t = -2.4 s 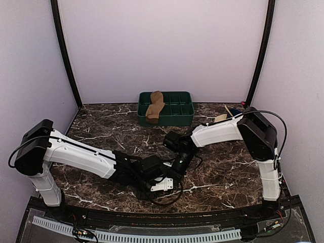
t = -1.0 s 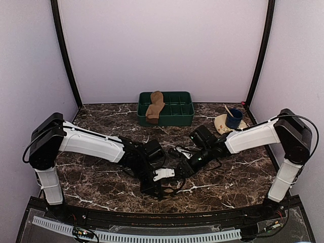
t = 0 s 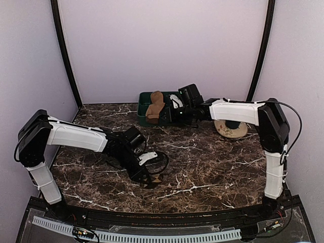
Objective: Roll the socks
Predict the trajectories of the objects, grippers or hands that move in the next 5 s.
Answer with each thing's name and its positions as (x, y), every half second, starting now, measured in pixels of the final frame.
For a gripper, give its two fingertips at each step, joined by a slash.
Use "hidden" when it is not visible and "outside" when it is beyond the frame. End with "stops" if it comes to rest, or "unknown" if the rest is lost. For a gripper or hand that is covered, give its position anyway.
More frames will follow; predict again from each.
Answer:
tan ribbed socks: (155, 107) (155, 107) (155, 107) (154, 108) (161, 112) (188, 139) (202, 156) (204, 159) stops
rolled argyle socks: (152, 181) (151, 172) (150, 168) (148, 165) (144, 156) (135, 136) (134, 117) (138, 103) (143, 103) (144, 104) (145, 106)
robot's left gripper: (150, 182)/(150, 183) (147, 171)/(148, 172) (145, 168)/(146, 169) (145, 167)/(146, 168) (142, 162)/(143, 163) (135, 145)/(137, 145) (132, 124)/(134, 124) (137, 106)/(138, 105) (141, 105)/(143, 105) (142, 106)/(144, 106) (142, 109)/(143, 109)
robot's right gripper: (160, 119)/(166, 119) (156, 116)/(162, 117) (154, 121)/(160, 123) (152, 119)/(154, 120) (159, 121)/(159, 121) (193, 147)/(193, 147) (215, 169)/(220, 171) (214, 163)/(221, 165) (195, 124)/(204, 125) (174, 103)/(181, 102) (175, 112)/(181, 112)

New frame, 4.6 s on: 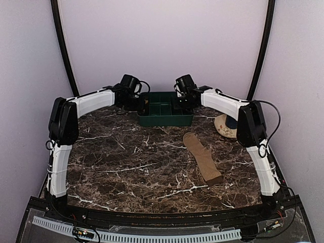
robot's left gripper: (142, 108)/(144, 108) (141, 109)/(143, 109) (140, 112)/(141, 112) (139, 114)/(141, 114) (143, 110)/(145, 110) (140, 113)/(142, 113) (140, 116)/(141, 117) (142, 117)/(144, 118) (142, 119)/(144, 119) (141, 118)/(146, 119) (140, 117)/(147, 118)
robot's right gripper: (173, 105)/(180, 105) (174, 113)/(180, 113) (172, 117)/(177, 117) (169, 123)/(174, 122) (169, 125)/(174, 124) (168, 126)/(173, 125) stops

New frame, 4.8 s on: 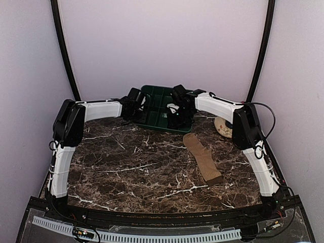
tan ribbed socks: (204, 159) (204, 159) (204, 159) (204, 159) (204, 159) (204, 159) (196, 162) (189, 166) hidden (176, 173) (175, 173)
robot's left gripper: (140, 118)/(147, 119) (141, 114)/(147, 115) (140, 100)/(147, 100) (133, 111)/(140, 112) (148, 130)/(154, 133) (160, 144)/(166, 147) (160, 145)/(166, 149) (147, 140)/(153, 144) (129, 134)/(137, 136) (124, 135)/(133, 136) (122, 137)/(132, 138)
robot's right gripper: (168, 128)/(173, 127) (169, 124)/(174, 124) (169, 123)/(175, 123) (173, 103)/(181, 101) (190, 149)/(199, 147) (204, 177)/(213, 175) (192, 192)/(199, 191) (150, 199)/(158, 197) (151, 198)/(159, 190) (167, 203)/(171, 190) (164, 202)/(166, 189)

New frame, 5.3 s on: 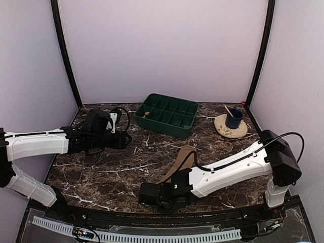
tan ribbed socks: (175, 174) (175, 174) (175, 174) (174, 174) (171, 175) (169, 176) stops
robot's left gripper: (122, 138)/(131, 139) (121, 139)/(130, 140) (121, 139)/(130, 139) (119, 138)/(128, 139) (111, 135)/(121, 134) (112, 138)/(122, 138) (115, 140)/(124, 140) (126, 144)/(135, 146) (139, 154)/(147, 158) (149, 165)/(156, 171) (155, 172)/(161, 179)
robot's right gripper: (163, 204)/(164, 190) (162, 205)/(162, 192) (161, 200)/(161, 193) (157, 198)/(157, 198) (134, 198)/(134, 198) (140, 178)/(140, 178) (154, 165)/(154, 165) (164, 158)/(164, 158) (170, 162)/(170, 162) (174, 162)/(174, 162) (174, 162)/(174, 162)

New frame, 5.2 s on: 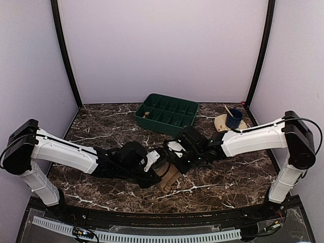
robot's left gripper: (155, 173)/(161, 180) (158, 178)/(164, 184) (160, 180)/(165, 186) (161, 181)/(166, 188) (163, 182)/(169, 188) stops
robot's right gripper: (175, 163)/(175, 163) (175, 163)/(175, 163) (177, 164)/(177, 164) (178, 165)/(178, 165) (180, 166)/(181, 165) (182, 164)/(188, 160) (184, 154)/(191, 152) (175, 166)/(176, 166) (168, 169)/(168, 169) (165, 176)/(165, 176) (169, 168)/(169, 168)

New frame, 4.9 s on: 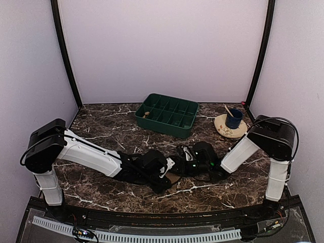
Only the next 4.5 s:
robot's left gripper: (165, 182)/(171, 187) (165, 182)/(171, 187) (165, 182)/(171, 187) (165, 182)/(171, 187) (161, 182)/(168, 187) (156, 164)/(165, 171) (128, 160)/(139, 163) (122, 162)/(132, 164) stops
robot's right gripper: (169, 169)/(169, 169) (174, 162)/(174, 162) (177, 159)/(177, 159) (176, 153)/(177, 154) (171, 156)/(175, 155) (170, 157)/(176, 153) (155, 185)/(164, 174) (160, 195)/(167, 182) (163, 194)/(168, 183) (166, 190)/(166, 188)

